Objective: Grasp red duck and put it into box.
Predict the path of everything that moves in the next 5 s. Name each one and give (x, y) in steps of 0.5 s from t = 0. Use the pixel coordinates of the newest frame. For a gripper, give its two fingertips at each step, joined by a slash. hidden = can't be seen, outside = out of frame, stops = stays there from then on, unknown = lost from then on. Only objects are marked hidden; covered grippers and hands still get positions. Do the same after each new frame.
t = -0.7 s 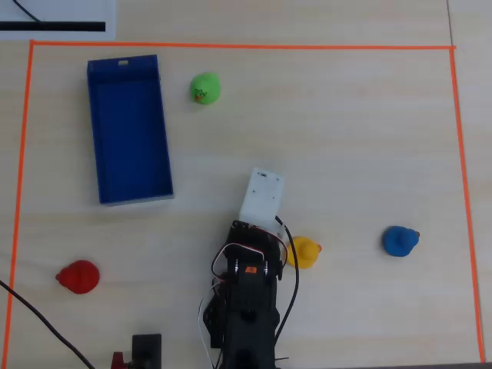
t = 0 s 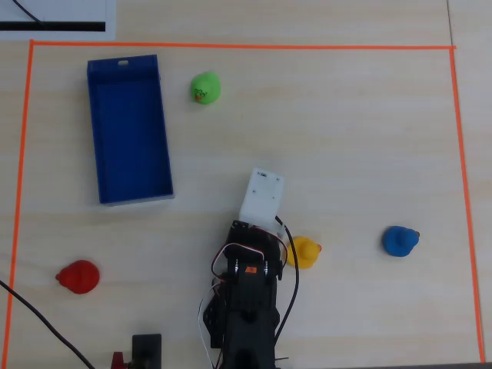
gripper: (251, 230)/(251, 230) (251, 230)/(251, 230) (251, 230)/(251, 230) (251, 230)/(249, 229) (235, 210)/(205, 202) (125, 246)/(83, 252) (95, 272)/(52, 288) (77, 266)/(34, 282) (88, 266)/(47, 281) (91, 269)/(49, 283) (90, 270)/(48, 282)

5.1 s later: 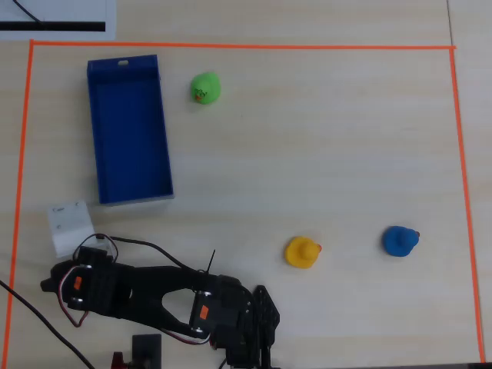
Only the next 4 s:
red rubber duck: hidden hidden hidden hidden (125, 133) (122, 122) (126, 106) (131, 90) (131, 90)
gripper: (91, 270)/(49, 282) (90, 275)/(48, 285) (83, 276)/(70, 279) (92, 265)/(85, 266) (118, 133)/(111, 131) (126, 139)/(90, 127) (195, 150)/(195, 150) (247, 217)/(247, 217) (248, 230)/(248, 230)

